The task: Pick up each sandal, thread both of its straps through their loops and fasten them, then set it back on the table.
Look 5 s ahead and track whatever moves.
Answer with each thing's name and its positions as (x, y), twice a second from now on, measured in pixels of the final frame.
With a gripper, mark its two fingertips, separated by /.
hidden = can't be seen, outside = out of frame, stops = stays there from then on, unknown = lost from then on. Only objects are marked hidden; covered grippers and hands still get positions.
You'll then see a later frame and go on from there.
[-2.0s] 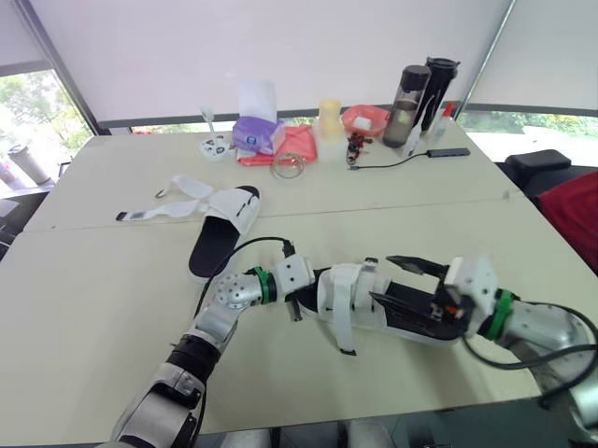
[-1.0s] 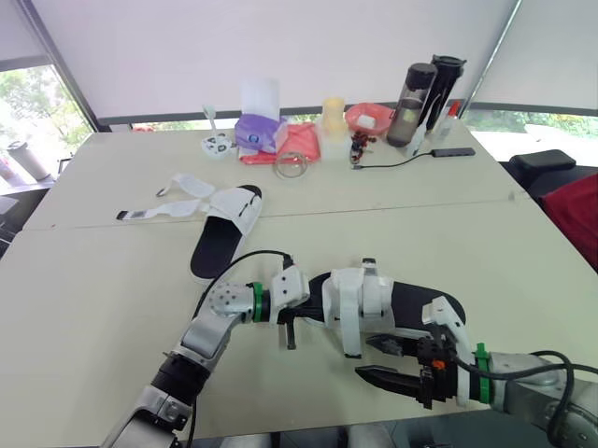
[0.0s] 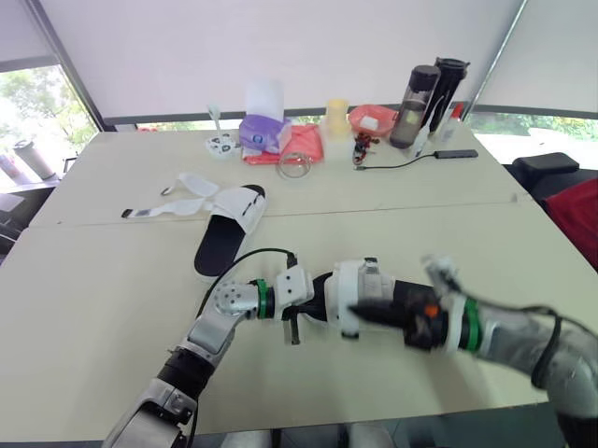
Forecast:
right gripper: (349, 308)/(354, 304) (347, 282)/(352, 279) (341, 289)/(347, 286) (343, 294)/(349, 290) (336, 301)/(342, 298) (336, 296)/(342, 293) (338, 303)/(344, 299) (341, 308)/(346, 305) (343, 311)/(348, 307) (342, 315)/(348, 308) (336, 309)/(352, 287)

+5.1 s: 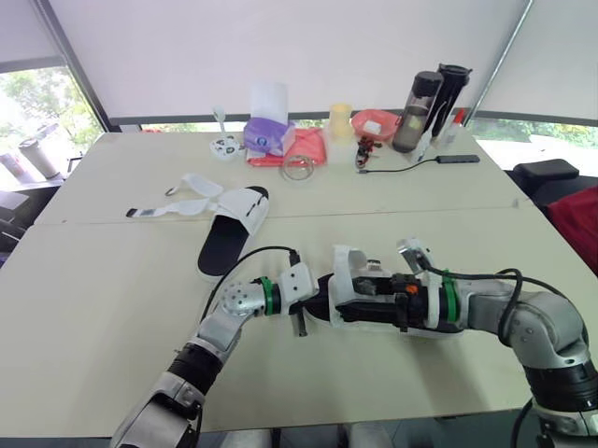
right gripper: (335, 308)/(352, 283) (337, 296)/(344, 293) (344, 306)/(349, 303) (343, 310)/(349, 307) (343, 311)/(348, 307) (342, 311)/(349, 305) (341, 308)/(352, 296) (340, 304)/(355, 287) (340, 293)/(350, 287) (342, 302)/(349, 299) (341, 307)/(348, 304)

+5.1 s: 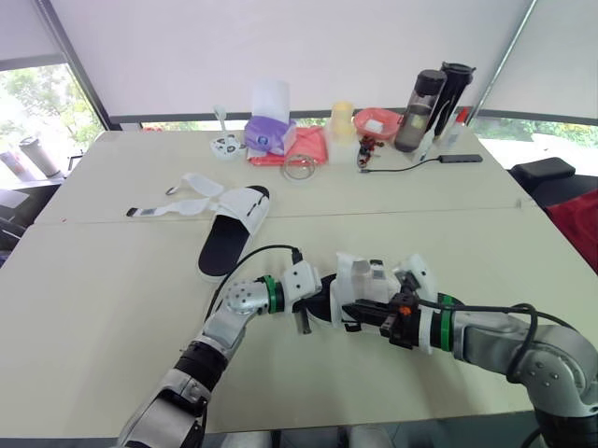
right gripper: (341, 308)/(348, 304) (356, 312)/(364, 304) (358, 334)/(375, 309) (355, 328)/(372, 304) (361, 305)/(377, 288) (345, 362)/(369, 336) (329, 350)/(353, 325) (335, 340)/(349, 327) (340, 342)/(346, 340) (346, 392)/(351, 388) (349, 367)/(359, 356)

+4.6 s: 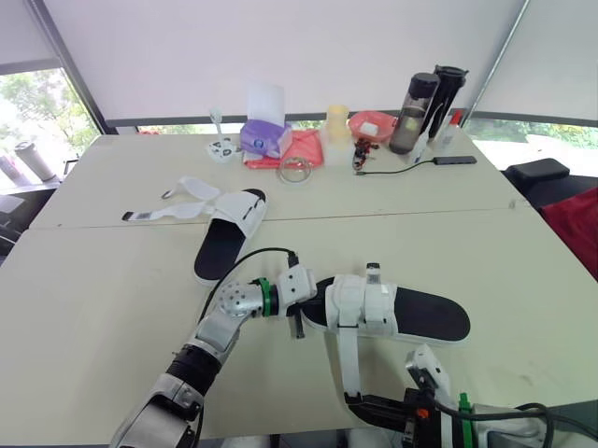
right gripper: (347, 401)/(352, 397) (350, 358)/(360, 346) (354, 315)/(368, 296) (357, 273)/(377, 245) (375, 320)/(386, 279) (377, 382)/(385, 345) (347, 372)/(360, 344) (362, 370)/(375, 347) (355, 368)/(364, 356) (348, 355)/(354, 351) (349, 317)/(355, 314)

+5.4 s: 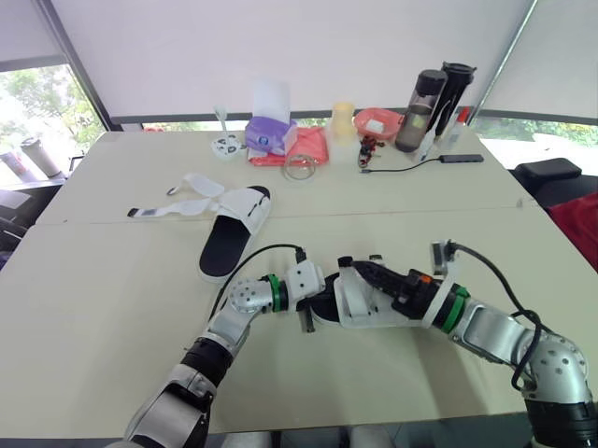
left gripper: (352, 290)/(350, 295) (352, 290)/(350, 295) (354, 290)/(352, 295) (353, 290)/(351, 295) (353, 289)/(351, 293) (353, 288)/(351, 292) (355, 287)/(353, 292) (342, 288)/(341, 293) (326, 289)/(325, 293) (315, 295)/(314, 298) (304, 301)/(303, 305)
right gripper: (352, 264)/(358, 261) (356, 258)/(376, 245) (335, 273)/(349, 248) (340, 262)/(347, 254) (346, 252)/(351, 248) (344, 252)/(349, 249) (344, 260)/(348, 257) (370, 260)/(377, 257) (402, 258)/(412, 255) (391, 265)/(401, 264) (370, 274)/(378, 275)

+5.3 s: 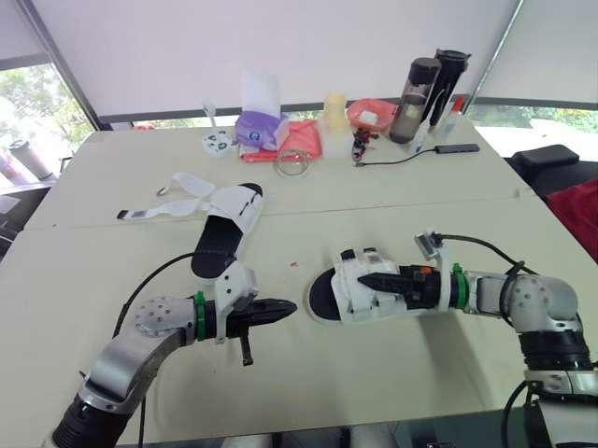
white and black sandal: (383, 290) (420, 233) (473, 245) (484, 253) (484, 255) (486, 257) (494, 260) stops
white and black sandal: (226, 231) (226, 231) (219, 233) (217, 233) (218, 233) (220, 231) (226, 229) (227, 229) (226, 224) (237, 237) (255, 261)
left gripper: (297, 305)/(296, 309) (311, 286)/(310, 290) (328, 263)/(328, 266) (318, 253)/(318, 256) (301, 246)/(302, 249) (257, 223)/(261, 225) (196, 205)/(181, 214) (212, 184)/(198, 201) (226, 183)/(219, 195) (255, 211)/(252, 217) (289, 247)/(285, 252)
right gripper: (358, 279)/(364, 282) (405, 205)/(408, 210) (467, 208)/(471, 209) (454, 226)/(466, 228) (422, 242)/(444, 245) (378, 262)/(407, 254) (329, 264)/(355, 231) (321, 262)/(347, 228) (326, 259)/(355, 227) (351, 247)/(383, 217) (380, 231)/(418, 206)

